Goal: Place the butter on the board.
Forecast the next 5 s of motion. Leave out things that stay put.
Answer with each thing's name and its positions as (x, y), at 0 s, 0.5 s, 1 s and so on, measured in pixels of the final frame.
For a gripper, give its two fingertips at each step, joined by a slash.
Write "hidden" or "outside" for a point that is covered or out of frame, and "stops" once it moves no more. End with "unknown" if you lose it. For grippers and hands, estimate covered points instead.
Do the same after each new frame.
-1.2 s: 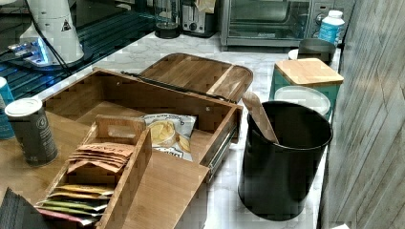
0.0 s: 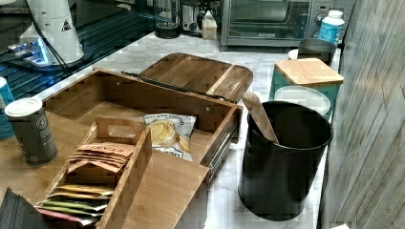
stick of butter: (209, 26) (196, 37) (189, 50) (185, 56) (182, 59) stops
black robot gripper: (202, 23)/(216, 23) (189, 35)/(203, 35) (181, 47)/(195, 47) (177, 54)/(195, 54) (175, 57)/(200, 57) (173, 59)/(203, 59) stops

